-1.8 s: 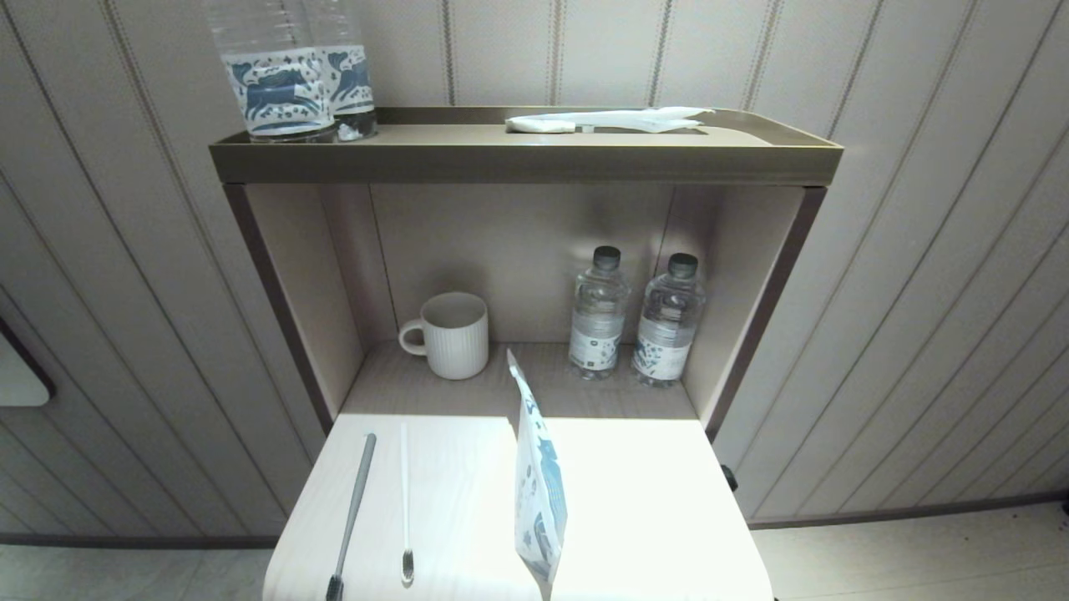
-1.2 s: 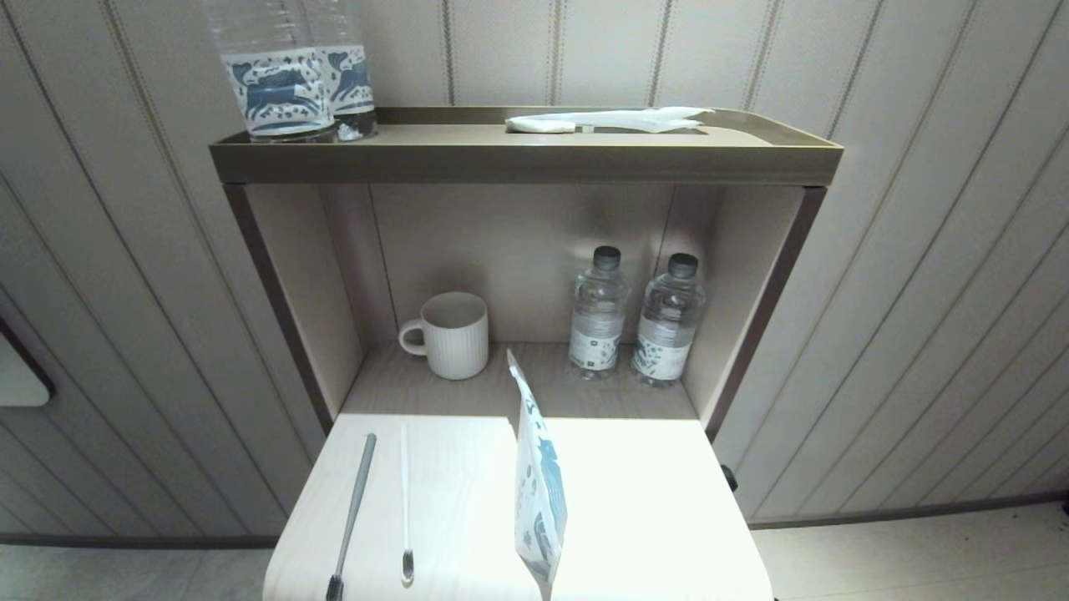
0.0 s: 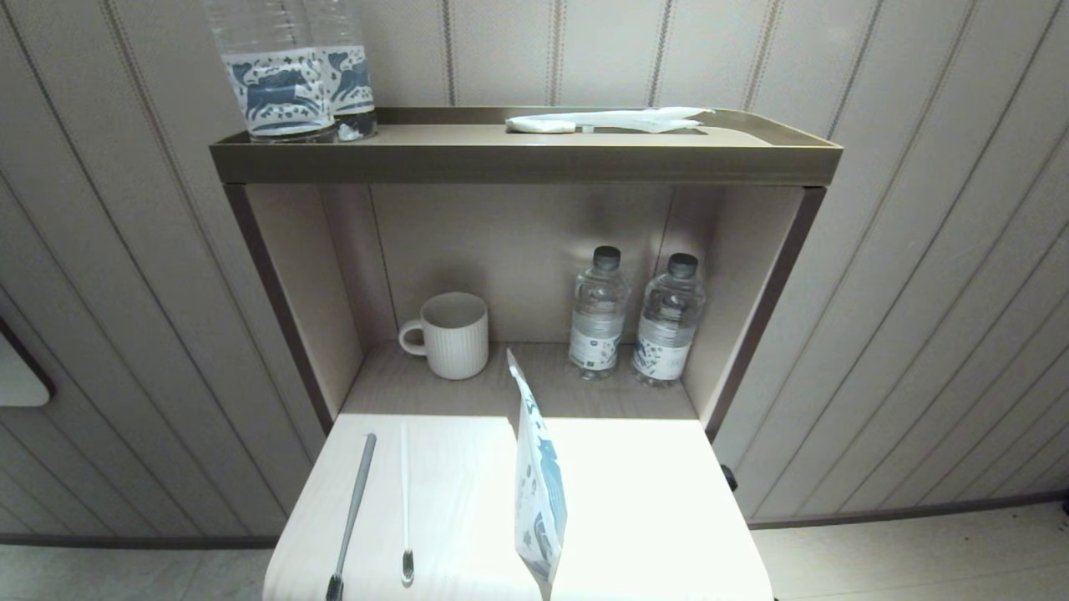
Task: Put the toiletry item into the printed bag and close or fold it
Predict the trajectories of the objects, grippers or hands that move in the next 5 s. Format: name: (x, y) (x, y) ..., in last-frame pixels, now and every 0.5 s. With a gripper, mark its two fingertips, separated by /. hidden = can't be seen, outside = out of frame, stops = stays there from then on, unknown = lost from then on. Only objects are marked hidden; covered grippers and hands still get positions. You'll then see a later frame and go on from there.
robot's right gripper: outside outside (907, 543)/(908, 540) (658, 494)/(682, 468) (503, 495)/(571, 438) (490, 477)/(566, 426) (484, 490)/(561, 436) (487, 490)/(565, 433) (489, 486)/(569, 429) stops

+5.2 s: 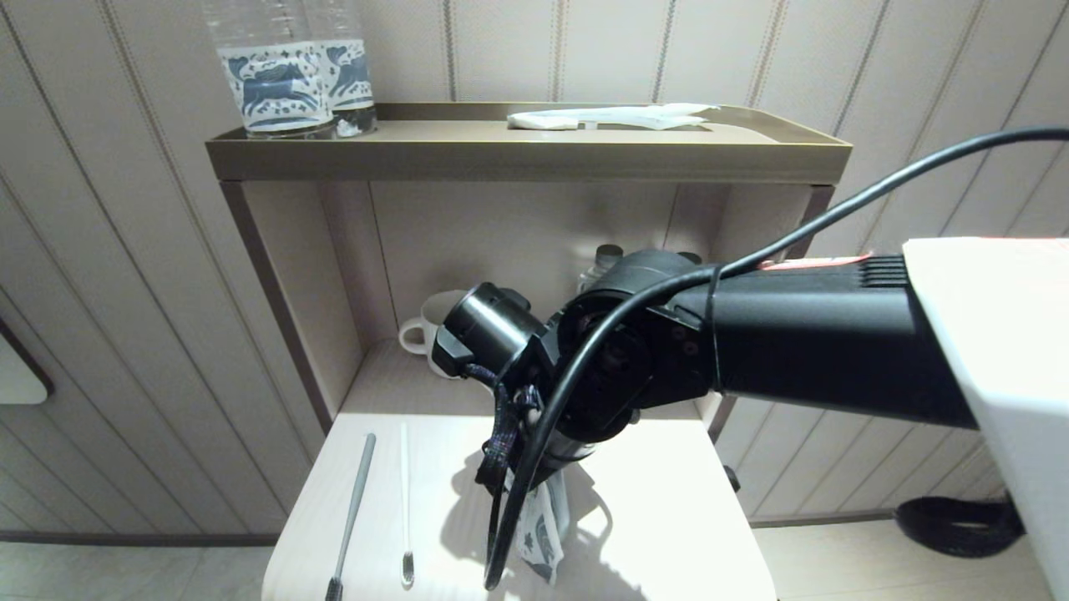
white zip bag with blue print: (536, 474) (536, 474) (537, 474) (548, 474) (551, 464) (642, 437) (752, 478) (808, 554) (790, 587) (704, 594) (588, 596)
robot's left gripper: outside outside outside outside outside outside outside outside (118, 447)/(118, 450) (307, 439)/(307, 442) (347, 437)/(336, 548)
robot's right gripper: (494, 486)/(573, 426) (488, 485)/(569, 424) (488, 484)/(570, 422) (514, 467)/(547, 442) (532, 454)/(535, 452) (609, 404)/(612, 402) (757, 457)/(758, 453) (851, 578)/(850, 570) outside outside outside

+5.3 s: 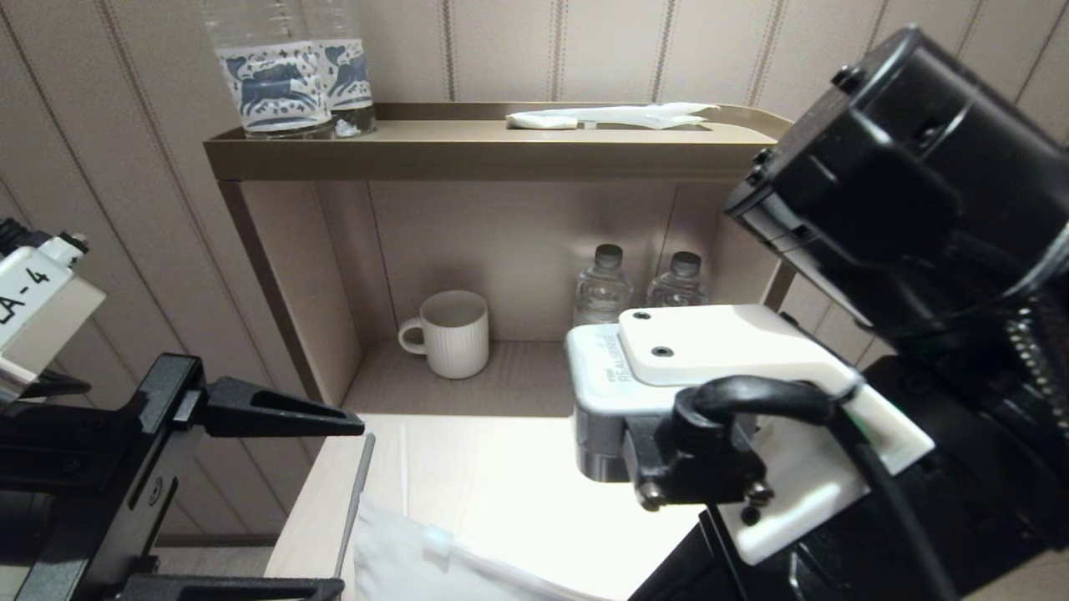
white zip bag with blue print: (526, 598) (485, 598) (461, 598) (443, 597) (443, 594) (441, 591) (441, 589) (447, 593) (456, 596) (506, 593) (556, 586)
robot's left gripper: (368, 436)/outside (357, 485)/outside (377, 494)/outside (397, 459)/outside (410, 441)/outside (421, 437)/outside (431, 454)/outside (421, 570)/(418, 586) outside (451, 590)/(450, 597) (535, 558)/(535, 564)
robot's right gripper: outside outside outside outside outside outside outside outside outside outside/(552, 521) outside/(511, 436)

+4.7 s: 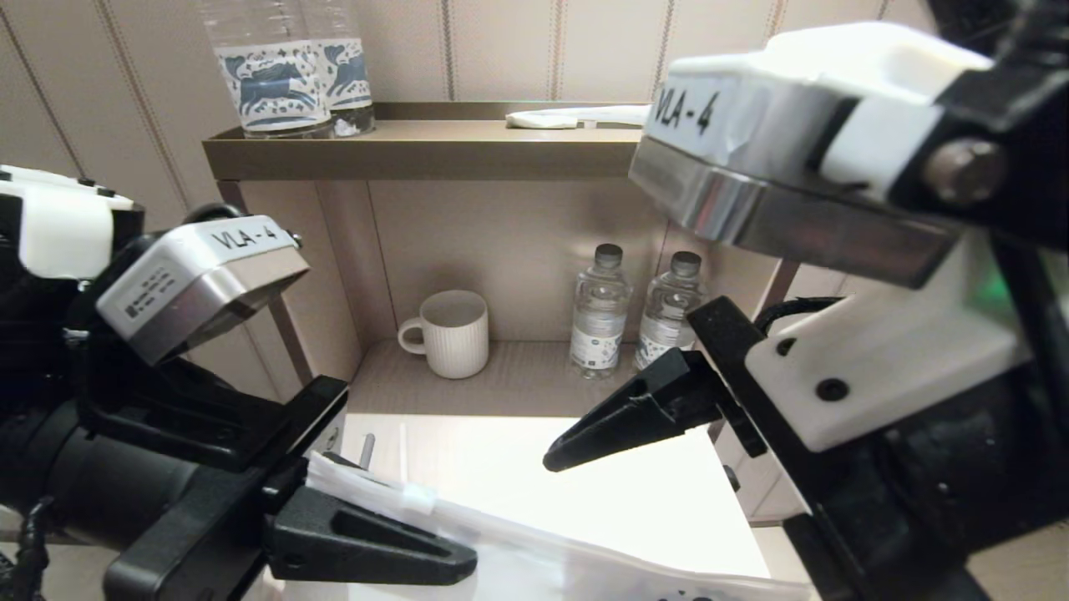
white zip bag with blue print: (543, 591) (568, 582) (573, 582) (565, 586) (560, 584) (560, 589) (560, 592) (563, 591) (554, 592) stops
robot's left gripper: (488, 576)/(488, 582) (559, 556)/(559, 561) (561, 559)/(561, 564) (554, 567)/(555, 572) (548, 571)/(548, 576) (548, 569)/(548, 575) (541, 558)/(541, 563) (535, 566)/(535, 572) (533, 565)/(534, 571) (528, 581)/(528, 587) (523, 584)/(523, 590)
robot's right gripper: outside/(539, 480) outside/(501, 419) outside/(502, 413) outside/(495, 416) (452, 577)/(466, 485) (465, 535)/(467, 519) (530, 551)/(531, 535) (672, 596)/(669, 580) outside outside outside/(793, 594)

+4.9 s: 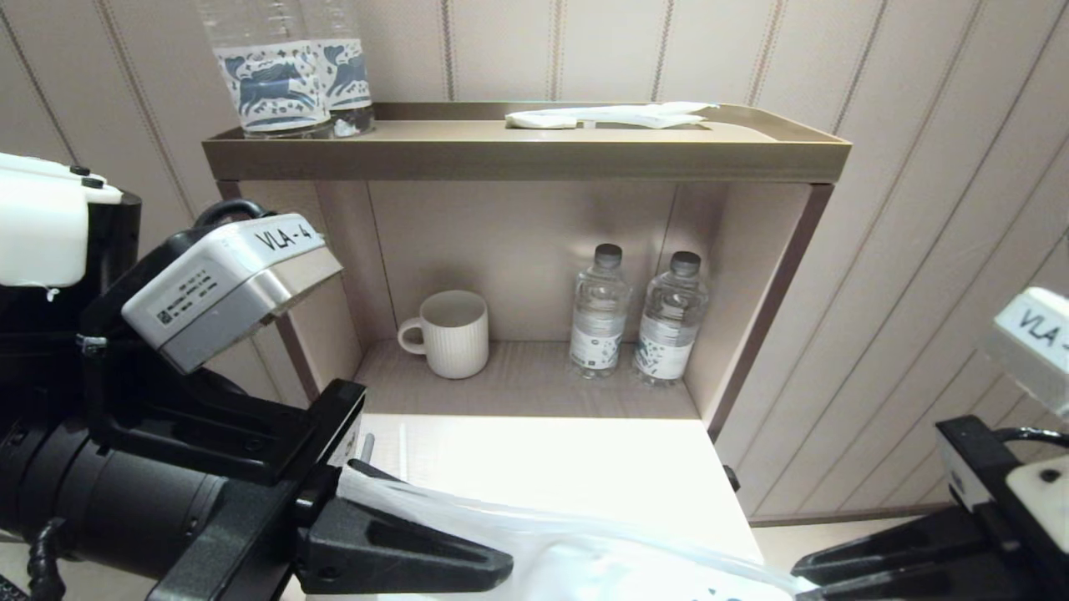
white zip bag with blue print: (555, 596) (562, 595) (568, 593) (560, 583) (534, 534) (505, 523) (502, 518) (500, 512) (503, 511) stops
robot's left gripper: (524, 584)/(524, 591) (521, 587)/(521, 593) (535, 566)/(535, 573) (529, 571)/(529, 577) (496, 472)/(497, 476) (485, 513)/(486, 518) (480, 539)/(481, 543) (505, 498)/(506, 503) (522, 511)/(522, 515) stops
robot's right gripper: outside/(793, 593) outside/(801, 594) outside/(767, 547) outside/(757, 533) outside/(753, 489) (781, 551)/(760, 412) (735, 538)/(728, 415) (700, 518)/(703, 406) (678, 518)/(687, 413) (685, 557)/(690, 441) (693, 577)/(696, 459)

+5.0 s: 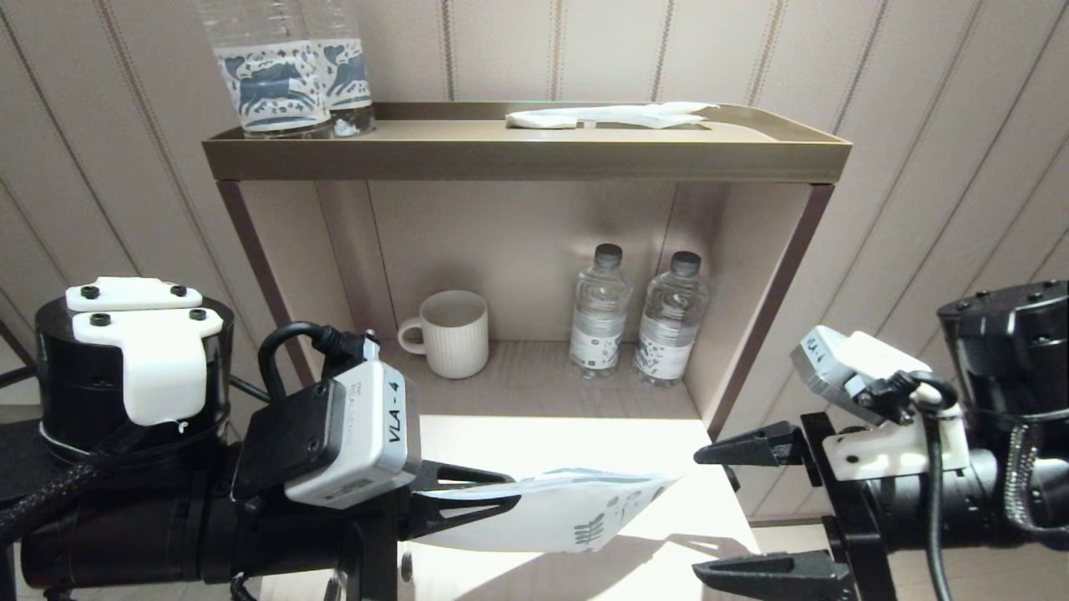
white zip bag with blue print: (511, 511) (534, 520) (548, 523) (550, 518) (551, 512) (555, 508) (561, 506) (564, 525) (565, 534) (558, 537) (555, 543)
robot's left gripper: (525, 505)/(526, 509) (534, 502)/(535, 506) (533, 504)/(534, 508) (537, 502)/(538, 506) (551, 512)/(552, 517) (583, 501)/(584, 505) (582, 507)/(583, 511) (570, 497)/(571, 501) (570, 506)/(570, 511) (561, 501)/(562, 506) (565, 522)/(566, 527)
robot's right gripper: (693, 577)/(696, 459) (667, 575)/(665, 460) (655, 561)/(652, 458) (653, 514)/(653, 492) (640, 491)/(640, 487) (620, 511)/(619, 506) (632, 507)/(632, 502) (652, 533)/(650, 494) (652, 568)/(647, 481) (660, 580)/(644, 476) (649, 581)/(627, 474)

